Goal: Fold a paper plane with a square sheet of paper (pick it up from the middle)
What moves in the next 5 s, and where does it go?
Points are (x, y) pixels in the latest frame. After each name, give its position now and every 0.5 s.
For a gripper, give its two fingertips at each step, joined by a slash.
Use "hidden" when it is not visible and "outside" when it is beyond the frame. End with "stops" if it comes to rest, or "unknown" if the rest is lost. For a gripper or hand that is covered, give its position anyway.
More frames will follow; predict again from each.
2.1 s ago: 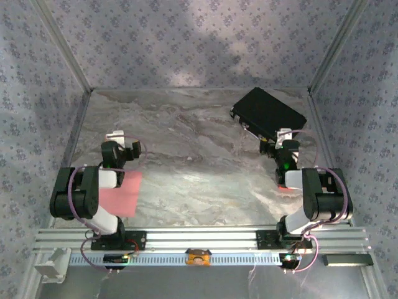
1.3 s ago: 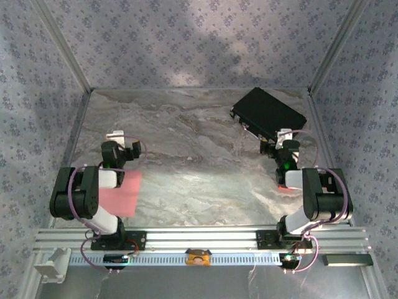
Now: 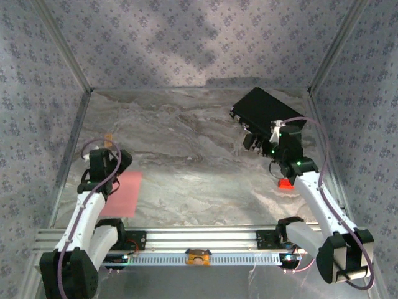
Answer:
pink square paper sheet: (117, 192) (117, 192) (132, 188) (154, 183) (165, 179) (165, 179) (182, 181) (187, 181) (187, 180) (191, 180) (193, 179)
robot's left gripper: (109, 172)/(125, 156) (120, 190)/(134, 173) (137, 187)/(151, 171) (166, 179)/(181, 165) (156, 170)/(175, 163) (160, 178)/(179, 173) (177, 182)/(194, 171) (183, 181)/(197, 166) (175, 177)/(193, 167) (183, 178)/(202, 170) (181, 170)/(203, 168)
robot's right gripper: (247, 138)/(265, 144) (232, 152)/(249, 158) (233, 152)/(250, 159) (234, 151)/(250, 159) (237, 151)/(250, 161) (236, 150)/(250, 160) (238, 151)/(252, 163) (240, 151)/(253, 163) (238, 151)/(252, 162) (237, 152)/(251, 163) (242, 150)/(257, 160)

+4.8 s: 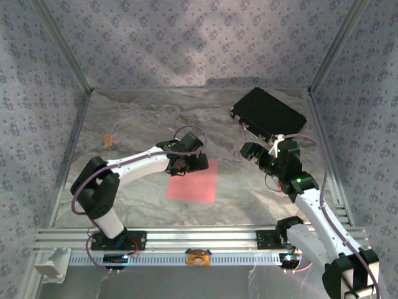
pink square paper sheet: (193, 179) (193, 179) (193, 179) (193, 179) (193, 179) (193, 177) (199, 168) (210, 163) (216, 167) (215, 173) (212, 174)
robot's left gripper: (181, 170)/(202, 165) (179, 174)/(200, 175) (182, 176)/(203, 178) (182, 178)/(203, 180) (182, 178)/(202, 180) (184, 178)/(200, 179) (194, 169)/(202, 169) (204, 162)/(210, 158) (211, 168)/(216, 165) (209, 174)/(215, 170) (200, 175)/(210, 171)
robot's right gripper: (242, 148)/(256, 158) (237, 155)/(252, 165) (231, 159)/(247, 168) (231, 159)/(247, 168) (233, 159)/(249, 168) (235, 155)/(253, 164) (234, 154)/(252, 160) (243, 147)/(257, 158) (238, 151)/(251, 161) (235, 154)/(247, 162) (230, 156)/(242, 164)

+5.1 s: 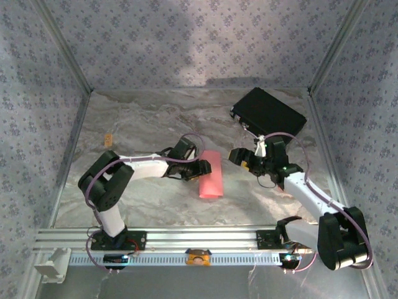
robot's right gripper: (229, 156)/(242, 164) (225, 158)/(239, 166) (226, 158)/(240, 167) (226, 159)/(240, 167) (226, 159)/(240, 167) (226, 159)/(240, 167) (226, 159)/(240, 167) (226, 165)/(233, 168) (216, 171)/(216, 172) (212, 175)/(212, 175) (213, 176)/(214, 176)

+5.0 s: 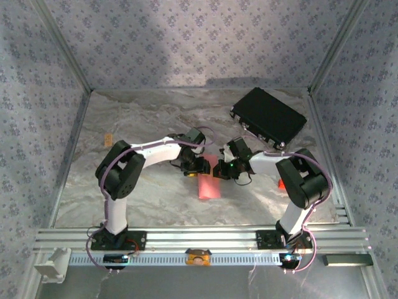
robot's left gripper: (196, 175)/(206, 174) (201, 161)/(203, 160) (209, 167)/(209, 167) (204, 173)/(204, 173) (203, 173)/(203, 173) (204, 166)/(204, 166) (203, 166)/(203, 166) (203, 163)/(203, 163) (200, 159)/(200, 159) (197, 152)/(197, 152) (202, 150)/(202, 150)

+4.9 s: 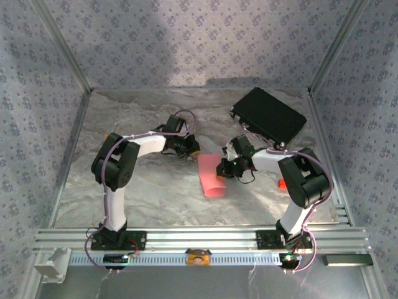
robot's left gripper: (199, 151)/(199, 151) (202, 157)/(203, 157) (198, 154)/(198, 154) (207, 163)/(208, 163) (208, 175)/(208, 175) (205, 179)/(205, 179) (209, 179)/(210, 179) (207, 184)/(207, 184) (209, 184)/(209, 184) (205, 190)/(205, 190) (207, 183)/(207, 183)

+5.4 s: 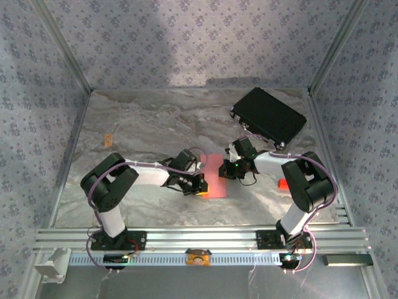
robot's left gripper: (208, 192)/(208, 192) (207, 197)/(207, 197) (204, 201)/(204, 201) (203, 169)/(203, 169) (205, 176)/(206, 176) (208, 168)/(208, 168) (206, 164)/(207, 164) (207, 162)/(208, 161) stops
robot's right gripper: (219, 175)/(220, 175) (219, 176)/(220, 176) (219, 176)/(220, 176) (219, 176)/(220, 176) (219, 176)/(220, 176) (220, 176)/(220, 176) (219, 176)/(220, 176) (226, 171)/(233, 174) (227, 183)/(234, 187) (224, 189)/(232, 195) (222, 190)/(229, 195)

